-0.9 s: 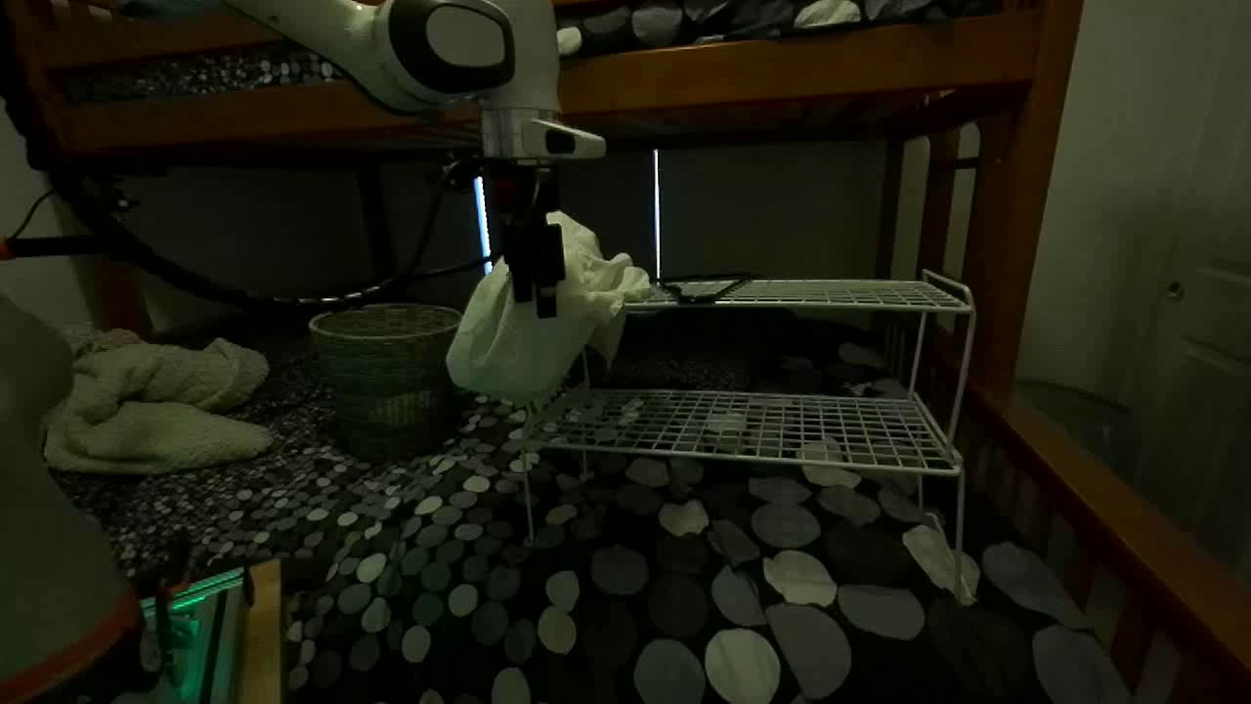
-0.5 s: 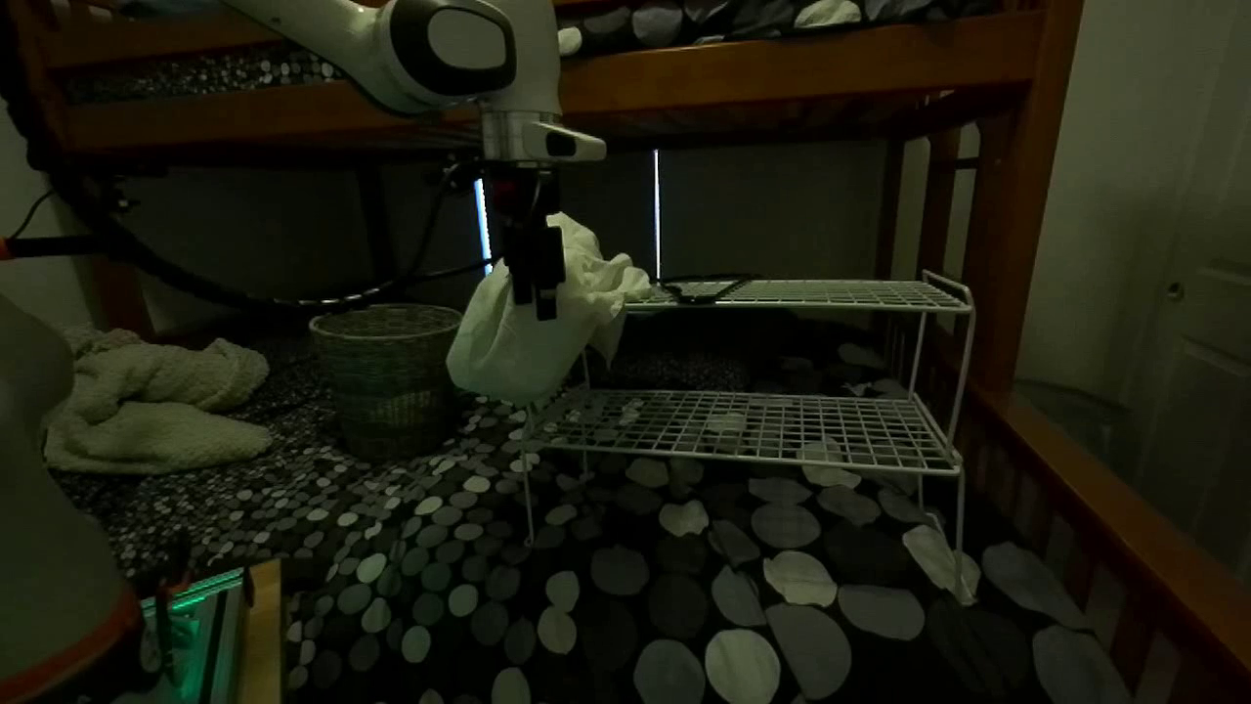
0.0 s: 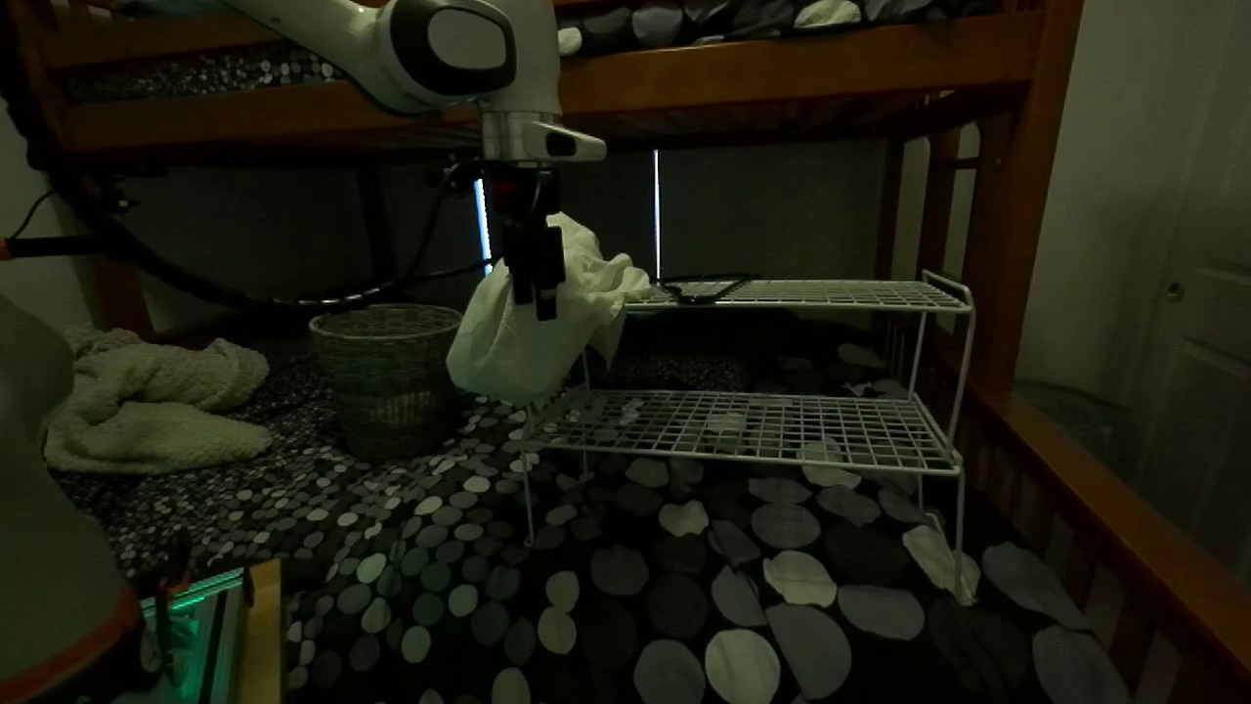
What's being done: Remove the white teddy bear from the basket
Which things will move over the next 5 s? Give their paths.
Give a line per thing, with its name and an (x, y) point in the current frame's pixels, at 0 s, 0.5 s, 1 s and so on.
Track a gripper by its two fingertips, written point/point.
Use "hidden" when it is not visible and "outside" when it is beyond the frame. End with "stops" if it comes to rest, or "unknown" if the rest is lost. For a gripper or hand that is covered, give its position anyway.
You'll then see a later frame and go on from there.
gripper: (549, 319)/(526, 305) (603, 278)/(582, 272) (525, 214)/(503, 205) (385, 257)/(351, 249) (352, 285)/(311, 280) (383, 290)/(339, 282) (402, 313)/(355, 309) (406, 324)/(362, 322) (428, 362)/(388, 362) (429, 382)/(391, 386) (434, 405)/(404, 405)

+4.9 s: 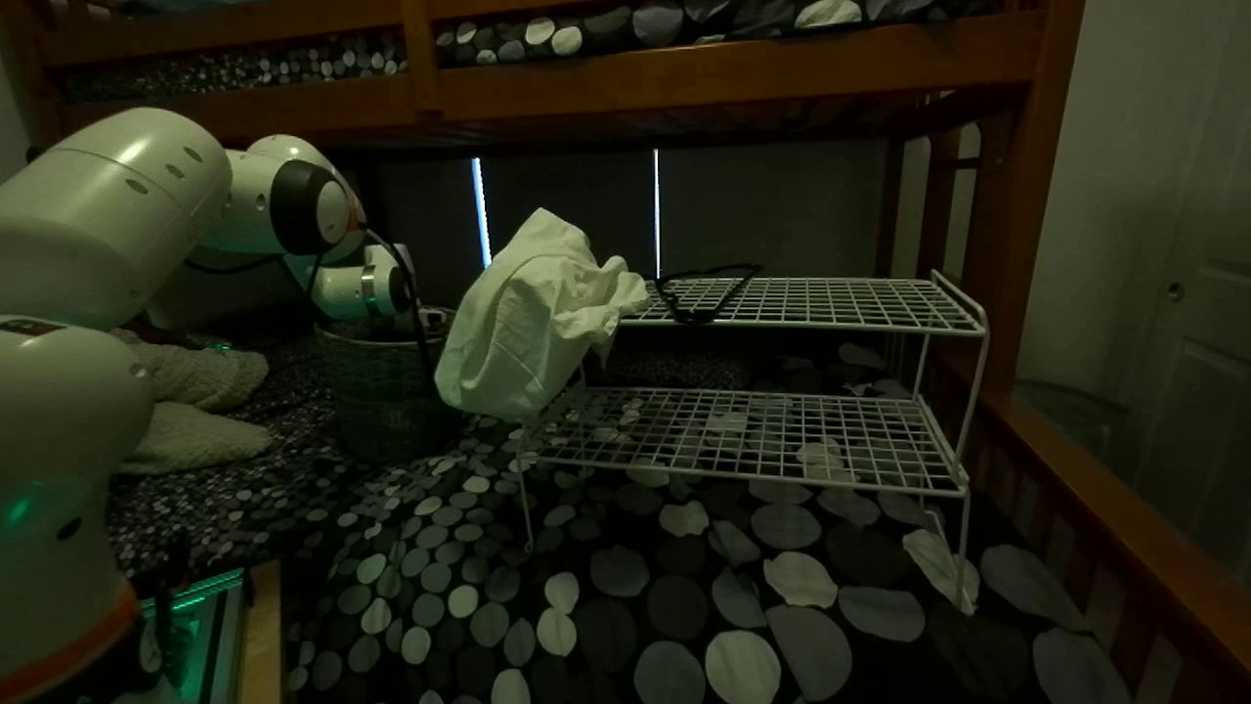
white teddy bear: hidden hidden hidden hidden hidden hidden (454, 180) (491, 128) (593, 89) (711, 137) (778, 203)
gripper: (437, 399)/(402, 400) (417, 402)/(403, 401) (405, 391)/(399, 390) (389, 333)/(383, 332) (398, 253)/(393, 251) (422, 198)/(417, 197) (474, 141)/(469, 142) (495, 82)/(491, 83) (597, 45)/(594, 48) (738, 110)/(733, 110) (801, 187)/(797, 185)

